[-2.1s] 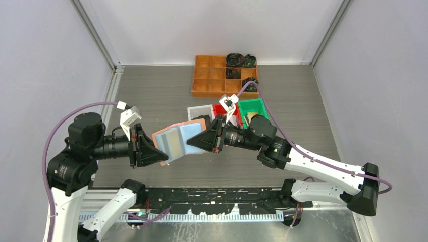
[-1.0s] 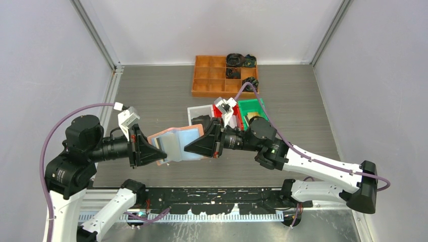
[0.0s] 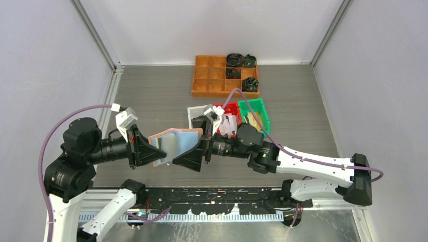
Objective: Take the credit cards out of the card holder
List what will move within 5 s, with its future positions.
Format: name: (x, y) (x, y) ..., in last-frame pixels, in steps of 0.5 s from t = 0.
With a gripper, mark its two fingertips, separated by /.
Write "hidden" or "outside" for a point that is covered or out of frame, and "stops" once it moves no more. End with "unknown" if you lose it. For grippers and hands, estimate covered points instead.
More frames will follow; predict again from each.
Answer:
gold credit card with black stripe: (168, 146) (167, 144) (167, 148) (168, 150) (168, 147) (170, 146) (171, 147) (173, 148) (174, 148) (175, 149) (179, 148)
robot's right gripper: (173, 160)/(178, 145) (169, 150)/(178, 140) (179, 139)/(184, 134) (204, 140)/(216, 125) (174, 154)/(180, 136) (182, 151)/(188, 143) (180, 150)/(182, 146) (175, 143)/(176, 141) (177, 143)/(177, 142) (180, 143)/(179, 143) (184, 142)/(184, 142)

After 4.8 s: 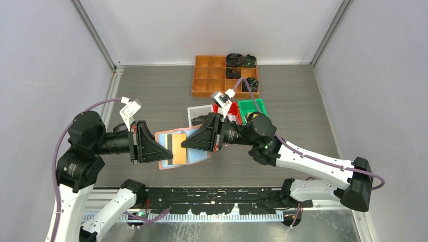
tan card holder with blue sleeves: (183, 147) (184, 146) (182, 148) (179, 152) (177, 158) (176, 161) (177, 159) (177, 158) (171, 159) (163, 157) (161, 159)
gold credit card with black stripe: (176, 149) (183, 148) (209, 129) (238, 114) (254, 116) (253, 120) (253, 123) hidden (253, 123) stops
robot's left gripper: (173, 152)/(173, 153) (173, 151)/(173, 152) (171, 152)/(171, 154) (167, 157)/(168, 159) (165, 163)/(165, 165) (165, 164)/(164, 167) (165, 162)/(165, 165) (167, 161)/(167, 163) (166, 162)/(166, 164) (162, 154)/(163, 156) (157, 155)/(158, 158)
robot's right gripper: (182, 143)/(182, 143) (189, 142)/(189, 142) (216, 118)/(216, 118) (240, 111)/(240, 111) (257, 109)/(257, 109) (253, 112)/(253, 112) (246, 111)/(257, 112) (215, 97)/(219, 91) (187, 172)/(182, 150) (166, 177)/(167, 170) (178, 169)/(187, 143)

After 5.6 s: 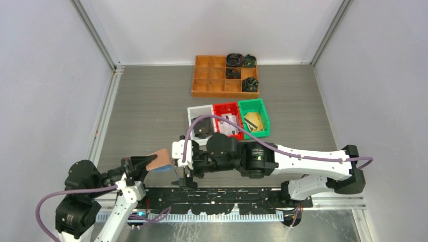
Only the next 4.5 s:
tan card holder with blue sleeves: (160, 161) (163, 154) (168, 146) (176, 149) (175, 136) stops
robot's left gripper: (157, 155)/(158, 158) (159, 151)/(160, 153) (163, 140)/(164, 143) (162, 139)/(163, 141) (160, 131)/(162, 140) (134, 121)/(151, 128) (136, 124)/(154, 125) (137, 120)/(155, 118) (140, 117)/(158, 116) (140, 118)/(159, 117)
robot's right gripper: (172, 183)/(173, 155) (165, 188)/(166, 163) (172, 161)/(180, 140) (205, 127)/(222, 116) (243, 107)/(264, 109) (290, 103)/(308, 116) (295, 119)/(311, 131) (284, 117)/(301, 126) (280, 115)/(298, 122) (280, 115)/(297, 122)

